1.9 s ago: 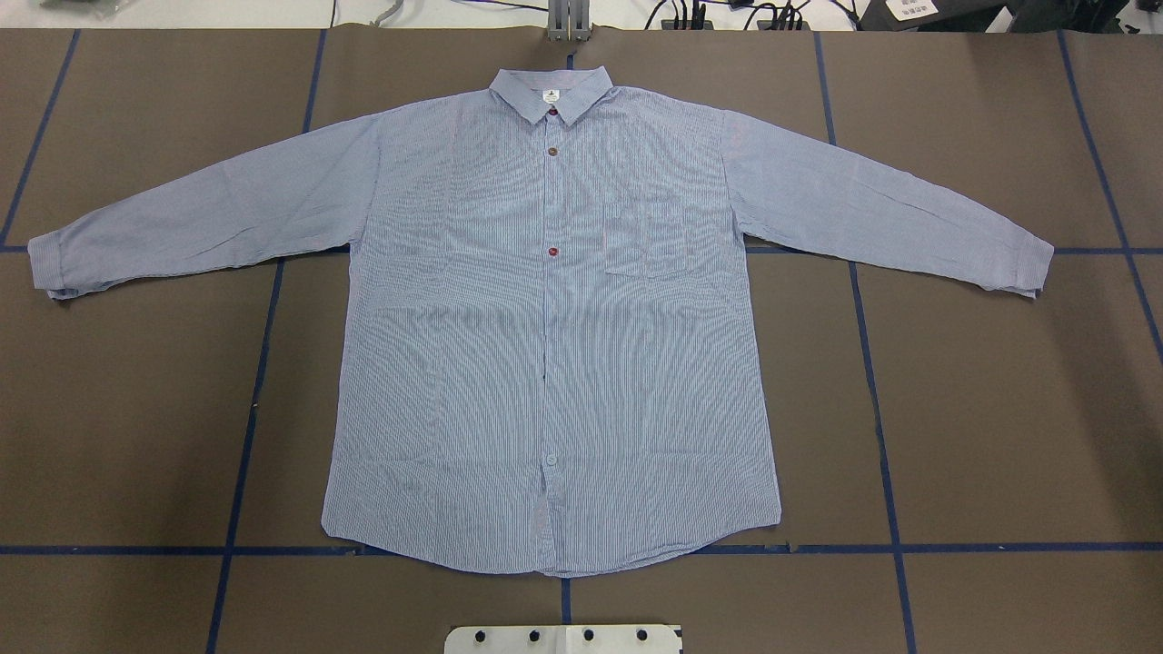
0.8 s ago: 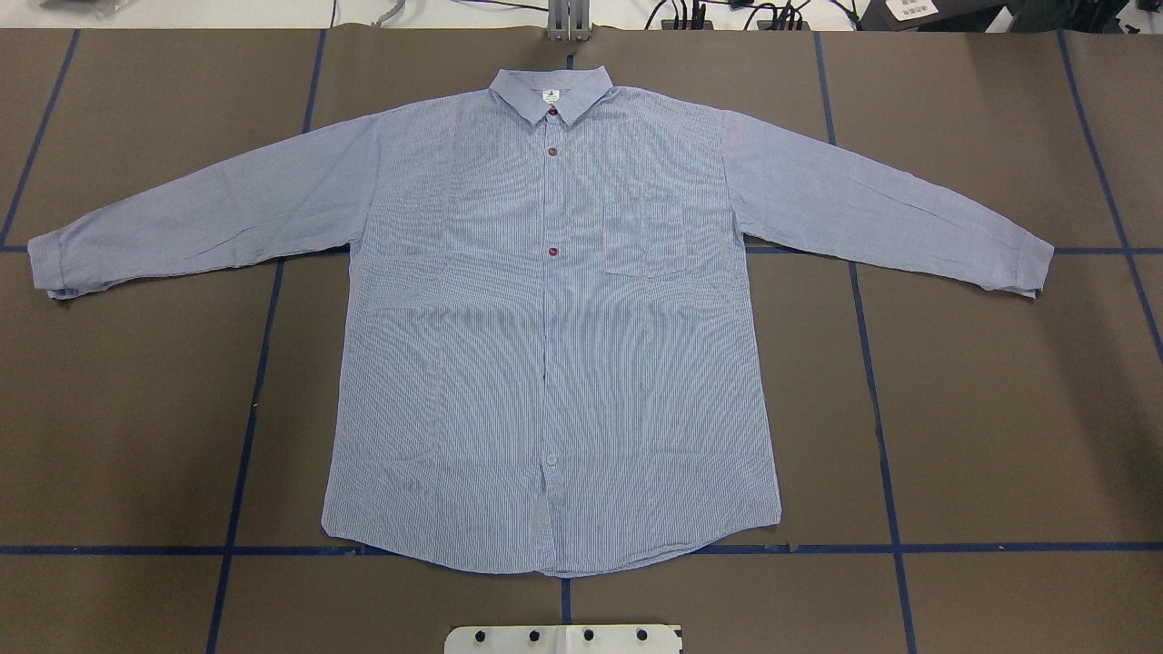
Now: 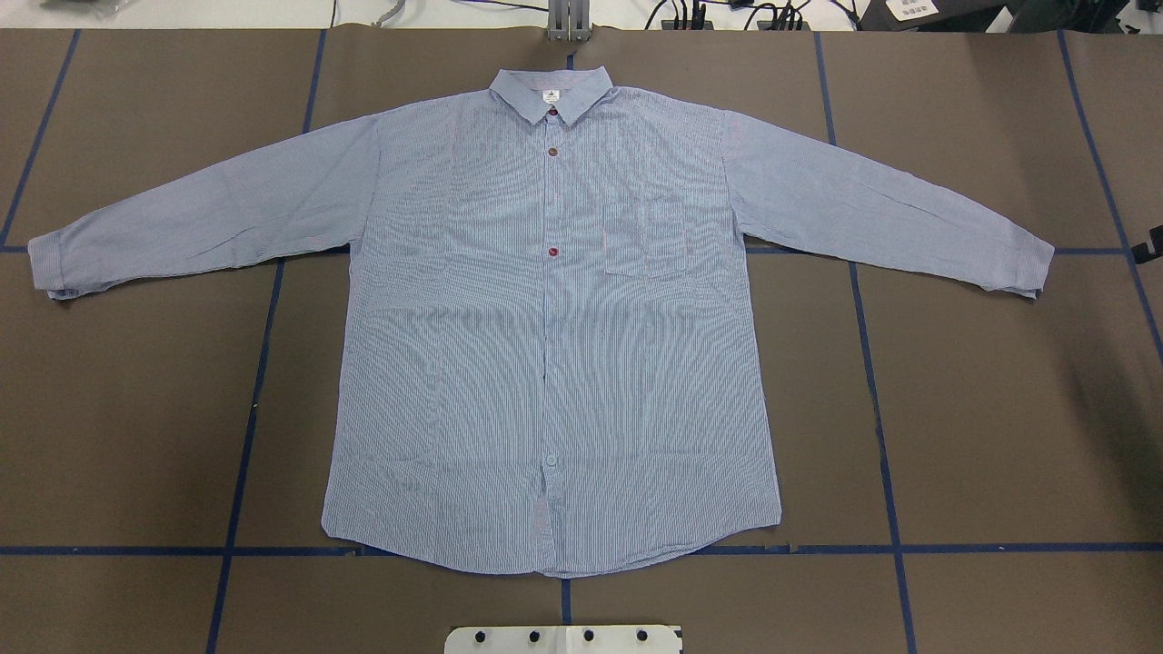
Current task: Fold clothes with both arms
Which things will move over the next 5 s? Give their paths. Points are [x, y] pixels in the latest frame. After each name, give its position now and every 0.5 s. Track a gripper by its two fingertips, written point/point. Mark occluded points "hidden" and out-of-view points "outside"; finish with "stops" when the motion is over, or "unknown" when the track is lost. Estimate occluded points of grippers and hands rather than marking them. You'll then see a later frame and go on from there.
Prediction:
robot's right gripper: [1145, 253]/outside [1085, 268]/[1144, 264] [1047, 269]/[1105, 266] [1033, 283]/[1086, 278] [1022, 284]/[1068, 279] [1024, 285]/[1063, 281] [1026, 286]/[1054, 284] [1023, 289]/[1049, 286] [1025, 286]/[1037, 285] [1028, 282]/[1039, 281] [1031, 277]/[1039, 276]

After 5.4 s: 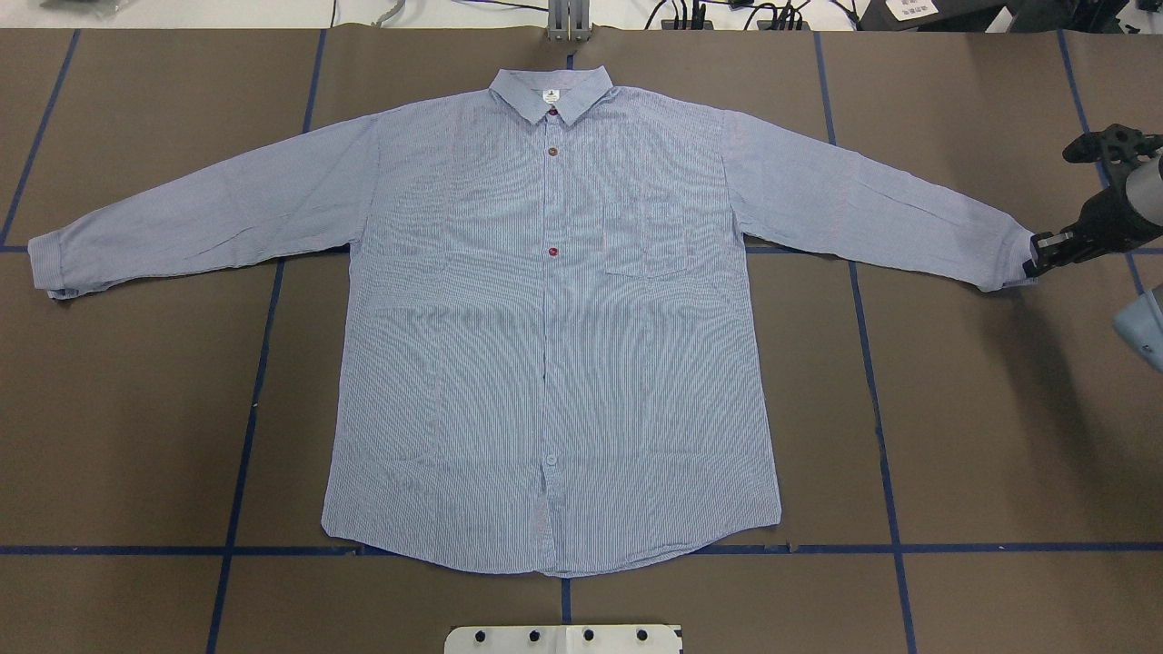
light blue striped shirt: [547, 309] [539, 310] [530, 310] [521, 314] [512, 318] stops
robot's right gripper: [1029, 269]/[1030, 269] [983, 225]/[983, 225] [871, 152]/[872, 152] [718, 117]/[719, 117] [593, 101]/[594, 101] [545, 110]/[546, 110] [515, 129]/[516, 128] [484, 144]/[486, 144] [479, 173]/[480, 173] [433, 186]/[445, 181] [386, 193]/[448, 175]

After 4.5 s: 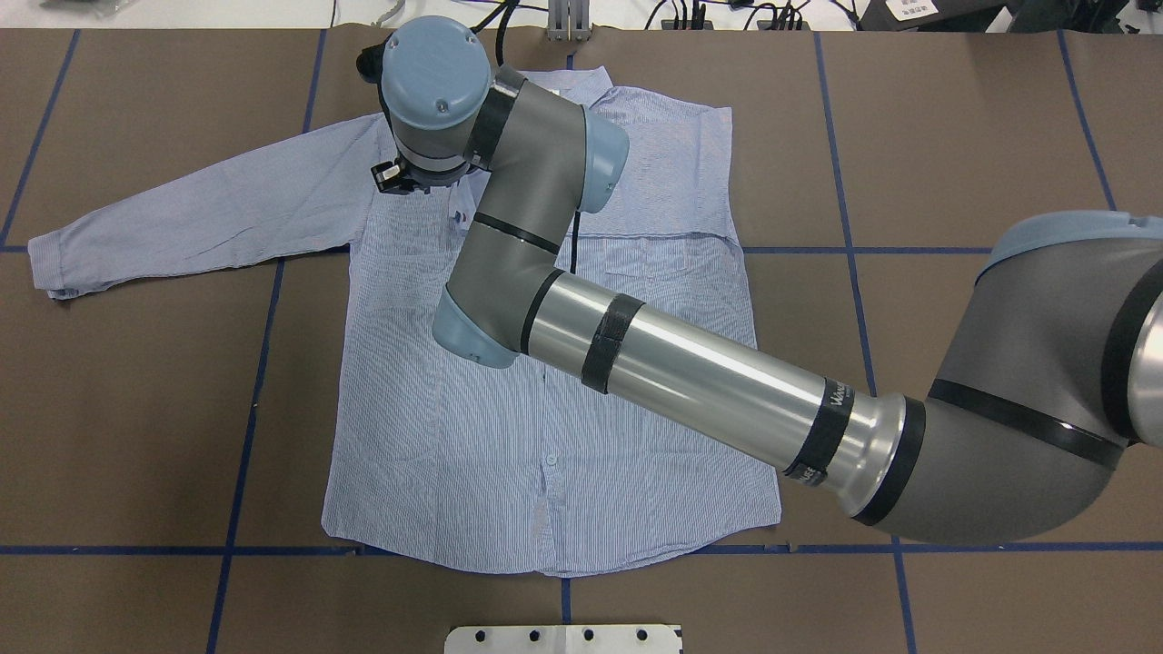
robot's left gripper: outside outside outside outside outside/[27, 260] outside/[49, 255] [11, 269]/[51, 254] [21, 268]/[44, 260] [20, 269]/[43, 261] [23, 272]/[44, 264] [36, 266]/[40, 265]
robot's right gripper: [430, 187]/[444, 181] [383, 193]/[450, 174] [407, 189]/[484, 174] [554, 193]/[635, 179] [709, 194]/[794, 173] [787, 171]/[872, 150] stops

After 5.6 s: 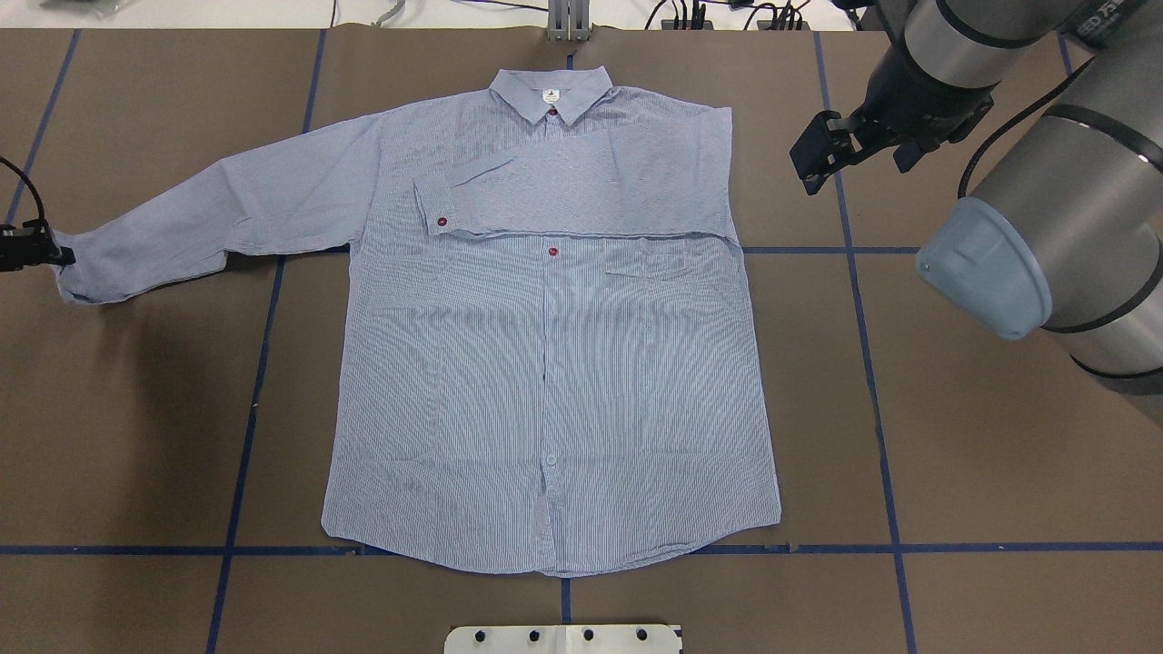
light blue striped shirt: [509, 320] [515, 318] [529, 322] [543, 327] [550, 332] stops
robot's left gripper: [67, 257]/[68, 257] [119, 198]/[120, 198] [244, 116]/[244, 116] [412, 113]/[412, 113] [523, 100]/[524, 100] [577, 125]/[578, 124] [608, 180]/[608, 180] [658, 241]/[660, 240] [644, 264]/[699, 230] [562, 277]/[626, 246] [450, 291]/[521, 267]
robot's right gripper: [810, 187]/[894, 166] [844, 205]/[927, 184] [905, 227]/[986, 204] [945, 230]/[1029, 209] [959, 239]/[1043, 219] [964, 243]/[1048, 223] [967, 247]/[1051, 228] [967, 248]/[1052, 229] [953, 244]/[1036, 226] [881, 263]/[960, 255] [816, 363]/[888, 359]

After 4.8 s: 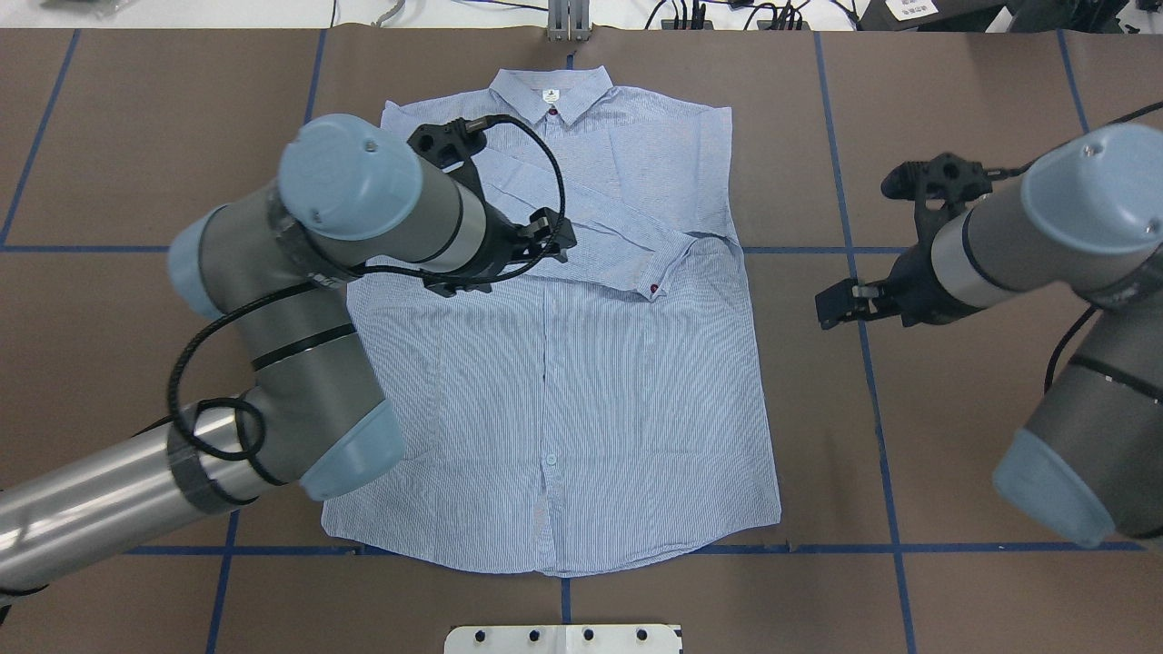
robot's left gripper: [494, 282]/[562, 255] [408, 304]/[482, 282] [401, 306]/[476, 283] [399, 306]/[474, 283] [395, 308]/[470, 285] stops
robot's right gripper: [829, 316]/[904, 313] [803, 426]/[872, 424] [775, 498]/[845, 496] [763, 526]/[827, 522] [733, 525]/[796, 522] [732, 521]/[795, 518] [747, 522]/[808, 520] [754, 524]/[801, 522] [763, 524]/[790, 523] [766, 524]/[782, 524] [772, 522]/[773, 522]

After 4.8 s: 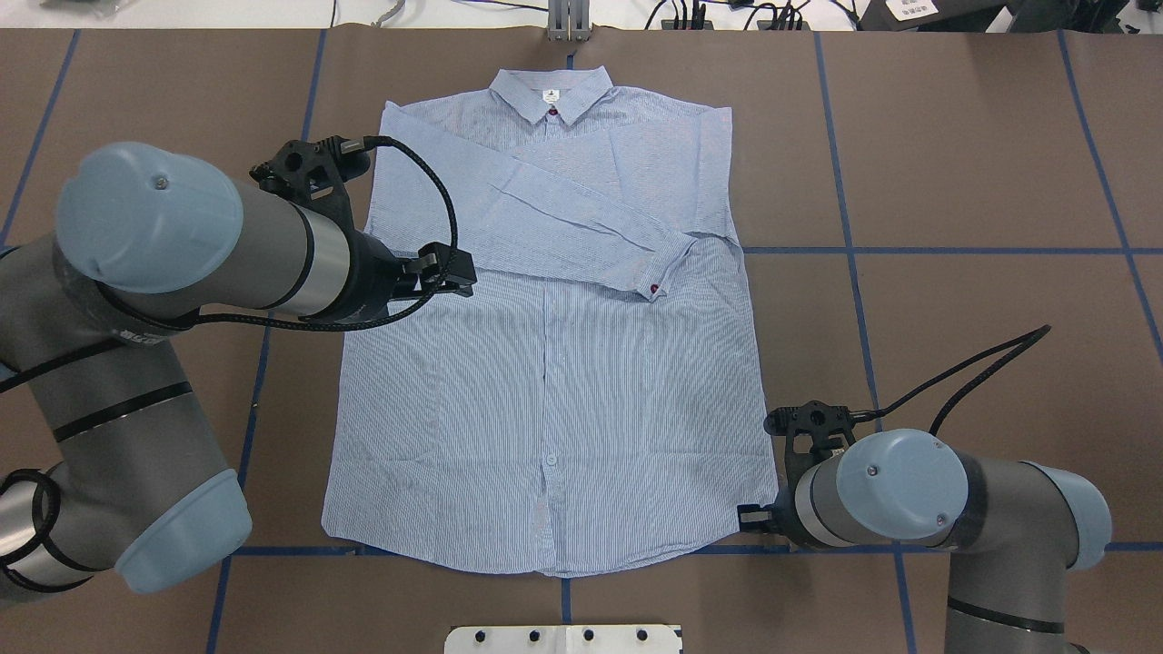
robot's left gripper: [390, 310]/[465, 287] [381, 314]/[456, 292] [337, 392]/[411, 371] [305, 498]/[379, 476] [290, 514]/[360, 494] [303, 513]/[357, 497] [308, 513]/[356, 499] [314, 512]/[357, 501] stops
robot's right gripper: [769, 523]/[776, 523] [771, 519]/[771, 519] [763, 512]/[763, 512] [762, 501]/[762, 501] [762, 498]/[763, 498] [764, 495]/[764, 495] [766, 490]/[766, 490] stops

